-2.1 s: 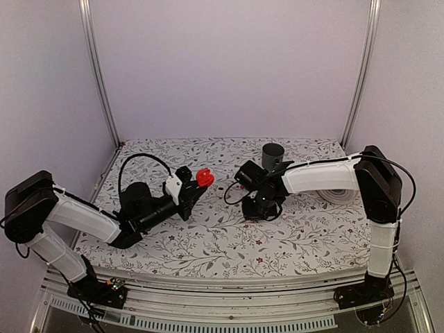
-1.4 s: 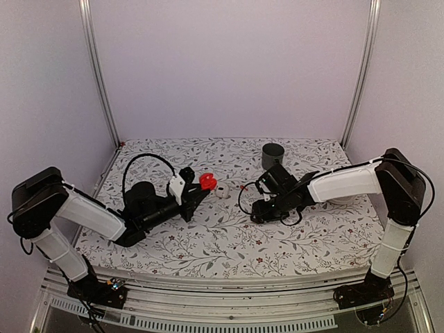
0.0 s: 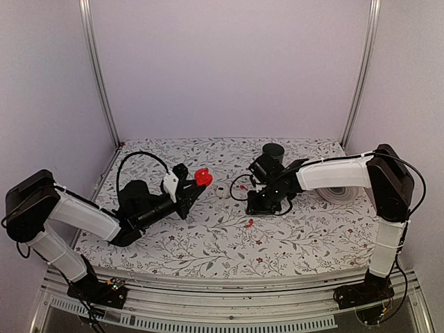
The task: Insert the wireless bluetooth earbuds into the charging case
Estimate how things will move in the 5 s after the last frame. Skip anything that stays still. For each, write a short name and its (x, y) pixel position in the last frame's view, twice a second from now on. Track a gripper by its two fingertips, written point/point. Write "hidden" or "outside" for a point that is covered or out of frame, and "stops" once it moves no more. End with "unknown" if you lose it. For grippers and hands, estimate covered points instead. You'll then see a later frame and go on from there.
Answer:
red charging case: (203, 177) (202, 177) (201, 177) (201, 176) (200, 176) (200, 175) (200, 176) (202, 177) (206, 175) (211, 173) (225, 165)
robot's left gripper: (200, 182)/(204, 186) (199, 182)/(203, 186) (199, 181)/(203, 186) (198, 181)/(202, 186) (197, 181)/(201, 185) (197, 180)/(201, 184) (197, 181)/(201, 185) (199, 181)/(203, 185) (202, 183)/(206, 187) (209, 178)/(213, 181) (223, 170)/(226, 174)
robot's right gripper: (248, 213)/(256, 213) (248, 222)/(255, 222) (246, 221)/(252, 220) (248, 223)/(256, 222) (248, 225)/(256, 224) (250, 225)/(254, 224) (249, 224)/(254, 224) (249, 223)/(253, 223) (250, 220)/(253, 219) (254, 186)/(257, 186) (247, 152)/(250, 151)

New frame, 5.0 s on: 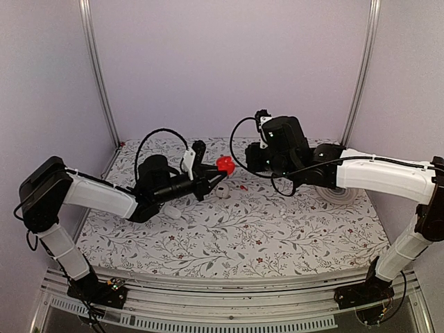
robot's right gripper: (247, 152)/(250, 151) (234, 152)/(237, 151) (235, 152)/(239, 151) (234, 151)/(237, 150) (233, 152)/(236, 151) (233, 154)/(236, 153) (231, 155)/(235, 154) (231, 156)/(235, 155) (230, 157)/(235, 156) (230, 160)/(235, 158) (229, 162)/(236, 160)

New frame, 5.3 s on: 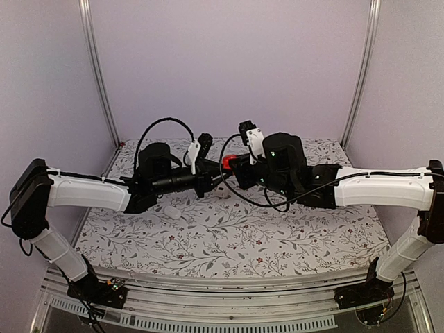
robot's right gripper: (229, 162)/(237, 159) (231, 162)/(242, 159) (241, 160)/(252, 158) (245, 153)/(257, 151) (243, 161)/(254, 158) (237, 161)/(247, 159) (235, 164)/(244, 163) (233, 161)/(242, 160) (232, 162)/(241, 161) stops

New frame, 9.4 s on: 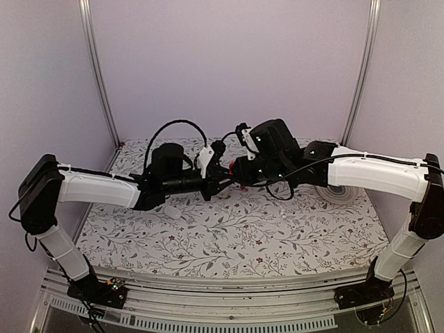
red charging case: (237, 171) (236, 169) (223, 167) (209, 159) (205, 157) (205, 158) (206, 159) (207, 159) stops
red earbud: hidden hidden (221, 165) (209, 158) (205, 157) (206, 157) (206, 158) (208, 159) stops
robot's left gripper: (233, 174)/(236, 178) (231, 172)/(234, 176) (222, 175)/(225, 179) (203, 162)/(206, 166) (201, 162)/(205, 166) (201, 163)/(205, 167) (202, 164)/(206, 168) (204, 165)/(207, 169) (205, 163)/(208, 167) stops
robot's right gripper: (232, 170)/(239, 168) (229, 167)/(241, 165) (253, 155)/(265, 156) (238, 182)/(248, 182) (239, 183)/(247, 183) (240, 186)/(248, 185) (238, 187)/(246, 185) stops

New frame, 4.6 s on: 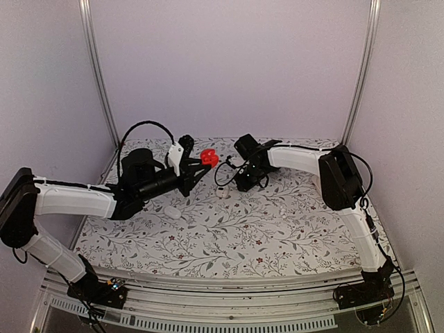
red charging case: (210, 158) (211, 161) (213, 163) (217, 165) (227, 166) (232, 160) (233, 158) (232, 157) (231, 159) (229, 168) (230, 171)
red earbud: (210, 157) (212, 160) (213, 162) (218, 164) (228, 165) (233, 159) (234, 157) (233, 156) (232, 158) (230, 167) (230, 170)
red earbud: hidden hidden hidden (250, 168) (247, 153) (238, 152) (235, 153) (234, 153) (232, 155) (228, 166) (230, 169)
robot's left gripper: (206, 163)/(210, 167) (206, 162)/(210, 166) (207, 164)/(211, 167) (212, 173)/(216, 177) (224, 171)/(228, 174) (230, 164)/(234, 167) (231, 163)/(234, 166) (231, 162)/(234, 165) (231, 161)/(234, 164) (226, 172)/(230, 175) (226, 175)/(229, 179)
robot's right gripper: (241, 189)/(245, 186) (241, 188)/(244, 186) (246, 187)/(249, 186) (248, 161)/(250, 161) (244, 147)/(247, 148) (235, 147)/(238, 147) (235, 147)/(237, 148) (233, 149)/(235, 149) (233, 148)/(236, 149) (233, 147)/(239, 148) (236, 159)/(244, 157)

